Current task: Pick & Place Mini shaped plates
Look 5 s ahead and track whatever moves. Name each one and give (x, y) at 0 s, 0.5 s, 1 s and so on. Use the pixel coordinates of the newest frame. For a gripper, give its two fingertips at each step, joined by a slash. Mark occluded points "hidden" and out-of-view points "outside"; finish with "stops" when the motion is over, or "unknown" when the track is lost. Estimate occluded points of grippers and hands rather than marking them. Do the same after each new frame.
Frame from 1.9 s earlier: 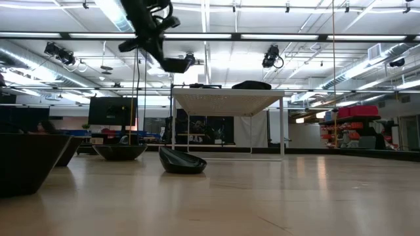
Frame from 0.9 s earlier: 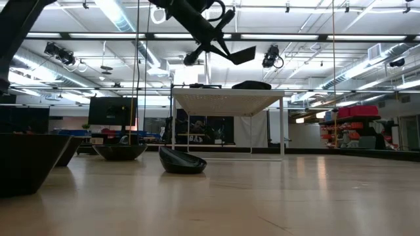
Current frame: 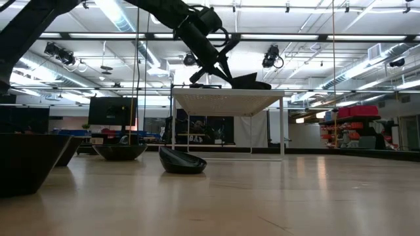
black square mini bowl: (243, 81) (241, 87) (238, 90) hidden hidden hidden hidden hidden hidden hidden hidden
robot's left gripper: (232, 84)/(232, 83) (229, 89)/(229, 88) (225, 91)/(226, 91) (224, 92)/(227, 90) (227, 90)/(232, 86) (233, 65)/(238, 60) (236, 65)/(242, 59) (216, 62)/(221, 56) (183, 78)/(188, 74) (124, 105)/(131, 104) (81, 119)/(93, 119)

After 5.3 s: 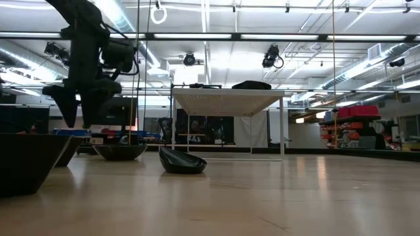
small shallow black dish: (90, 150) (90, 150) (90, 150) (90, 150) (90, 150) (92, 150) (102, 150) (108, 150) stops
robot's left gripper: (71, 126)/(86, 126) (76, 136)/(93, 136) (76, 138)/(92, 138) (71, 149)/(88, 151) (78, 150)/(89, 151) (82, 151)/(87, 151) (88, 149)/(90, 149) (111, 135)/(113, 135) (104, 134)/(109, 134) (91, 148)/(104, 147) (98, 150)/(106, 149)

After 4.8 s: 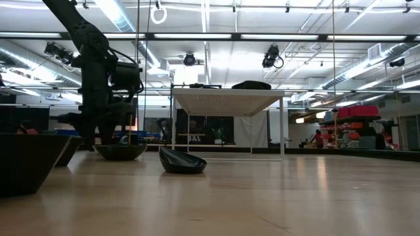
small shallow black dish: (109, 150) (109, 150) (109, 150) (109, 150) (113, 148) (134, 127) (153, 110) (171, 97) (189, 83) (196, 83) (198, 86)
robot's left gripper: (92, 150)/(105, 149) (98, 150)/(104, 149) (98, 154)/(103, 153) (99, 154)/(103, 153) (103, 151)/(103, 151) (119, 131)/(119, 131) (141, 99)/(141, 99) (161, 74)/(162, 74) (180, 79)/(181, 79) (192, 89)/(193, 88) (192, 95)/(193, 95)

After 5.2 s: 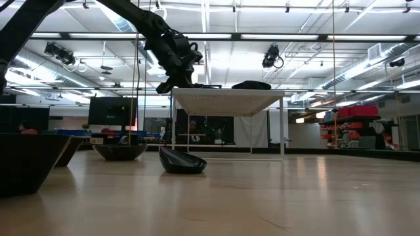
robot's left gripper: (193, 95)/(193, 95) (194, 94)/(194, 93) (193, 95)/(193, 94) (193, 95)/(193, 95) (191, 95)/(192, 94) (193, 99)/(194, 99) (194, 101)/(194, 100) (192, 101)/(196, 97) (190, 94)/(194, 90) (185, 85)/(189, 81) (181, 68)/(185, 65)

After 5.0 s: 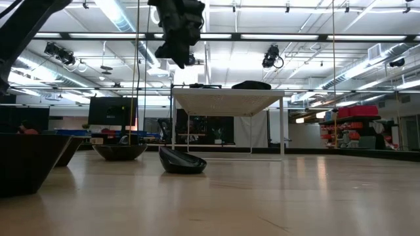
robot's left gripper: (181, 68)/(185, 65) (186, 65)/(189, 60) (171, 64)/(176, 59) (140, 84)/(145, 80) (115, 122)/(121, 120) (99, 141)/(110, 135) (99, 149)/(111, 144) (104, 150)/(116, 144) (104, 150)/(117, 146) (104, 150)/(117, 146) (103, 151)/(111, 148)

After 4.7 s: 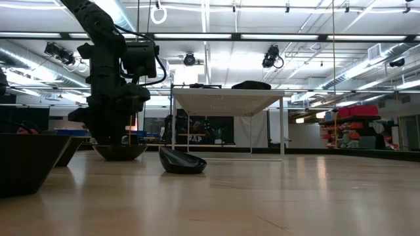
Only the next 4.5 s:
wide glossy black dish: (119, 153) (119, 153) (119, 152) (119, 152) (119, 136) (115, 96) (162, 73) (208, 56) (239, 59) (250, 67)
robot's left gripper: (105, 150)/(116, 146) (102, 154)/(109, 152) (104, 153)/(107, 152) (106, 149)/(107, 149) (106, 128)/(106, 128) (105, 91)/(105, 91) (150, 62)/(150, 61) (196, 58)/(197, 58) (224, 64)/(225, 63) (237, 73)/(237, 72)

